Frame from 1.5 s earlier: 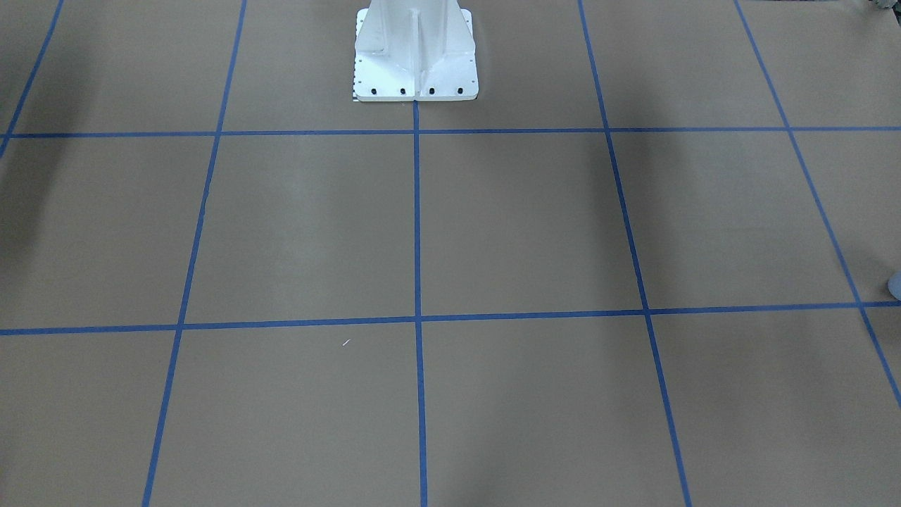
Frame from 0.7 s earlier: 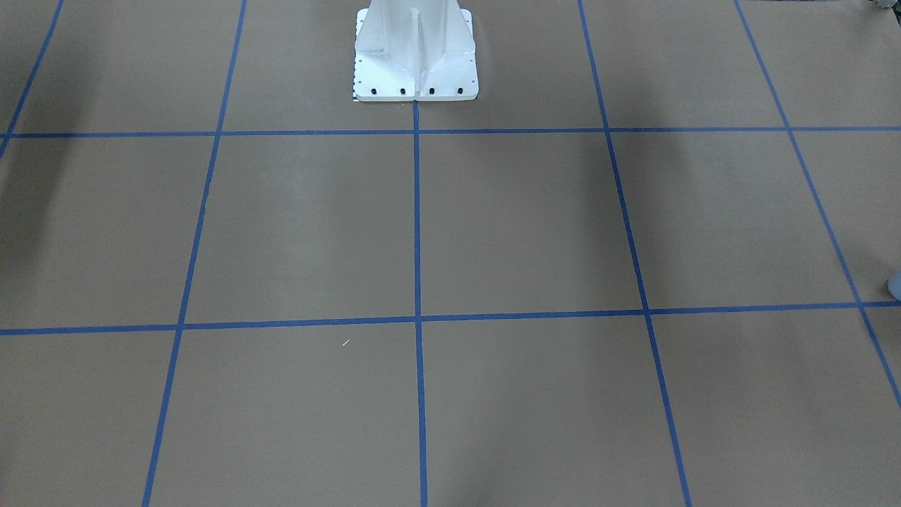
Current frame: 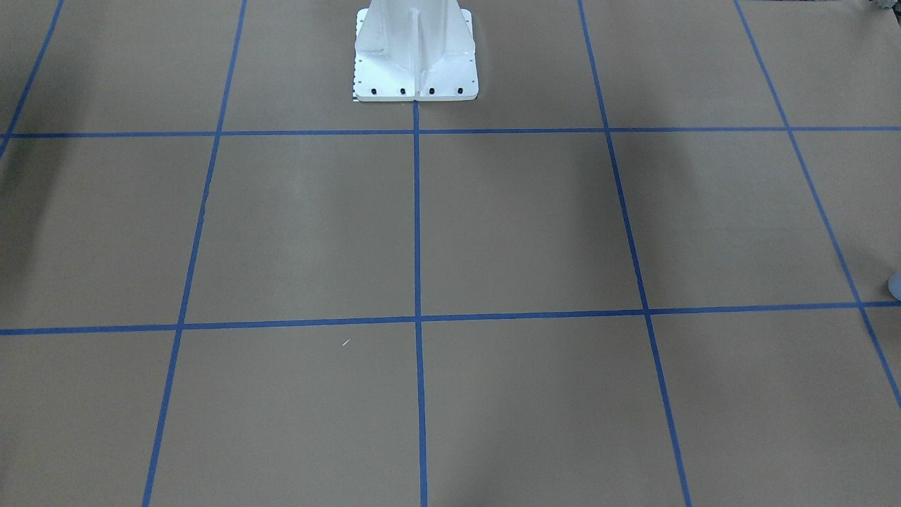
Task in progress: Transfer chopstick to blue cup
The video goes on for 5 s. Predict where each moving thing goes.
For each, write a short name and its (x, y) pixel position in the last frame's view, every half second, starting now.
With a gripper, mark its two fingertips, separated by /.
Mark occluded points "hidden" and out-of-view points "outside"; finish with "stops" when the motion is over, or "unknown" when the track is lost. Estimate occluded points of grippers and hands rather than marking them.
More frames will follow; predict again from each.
blue cup: (897, 284) (897, 284) (897, 284) (897, 284) (897, 284) (897, 284) (896, 285) (896, 286) (864, 279) (799, 263) (706, 246)

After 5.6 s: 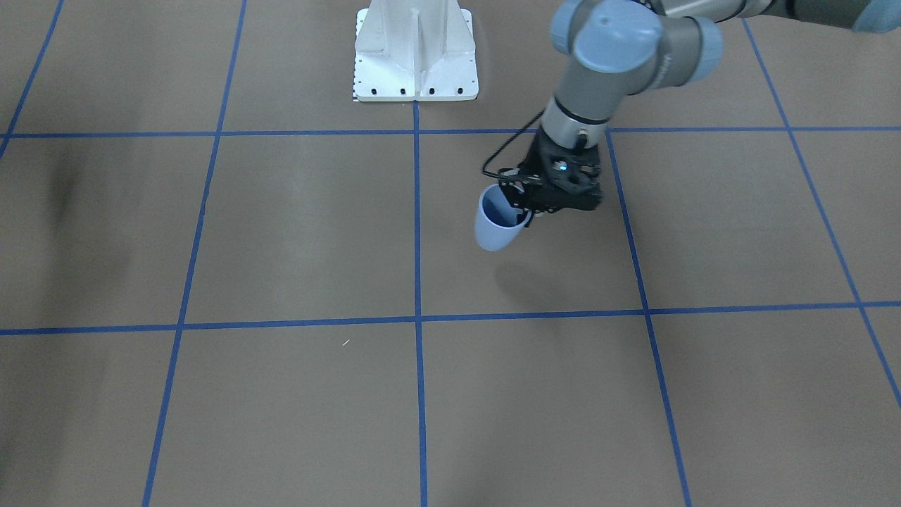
blue cup: (500, 217) (438, 210) (413, 205) stops
right gripper: (520, 220)/(528, 224) (456, 211)/(464, 215) (422, 199)/(445, 206) (408, 185)/(455, 196) (469, 199)/(531, 216) outside outside outside outside outside outside

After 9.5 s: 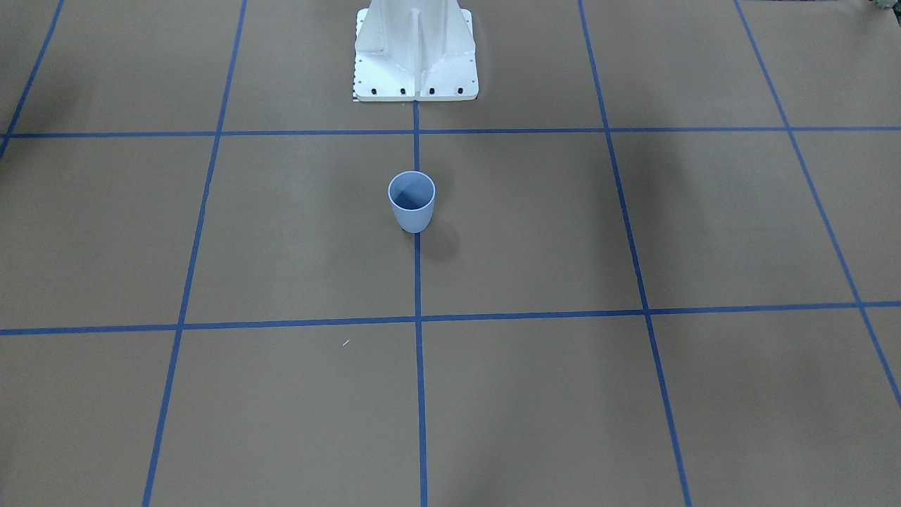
pink chopstick: hidden hidden hidden hidden hidden (238, 230) (336, 205) (372, 193) (384, 194) (392, 199) (395, 203)
left gripper: outside outside outside outside outside (172, 234)/(182, 237) (285, 201)/(295, 205) (328, 186)/(338, 190) (347, 186)/(357, 190) (357, 190)/(370, 195) (339, 182)/(379, 197)

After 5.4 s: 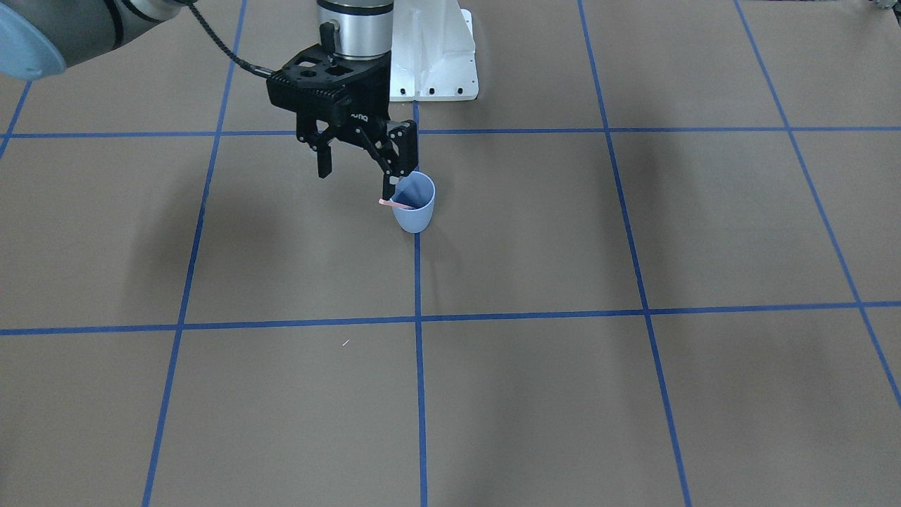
left gripper: (324, 176)/(387, 199) (137, 248)/(217, 256) (11, 296)/(103, 294) outside outside outside outside outside outside outside outside

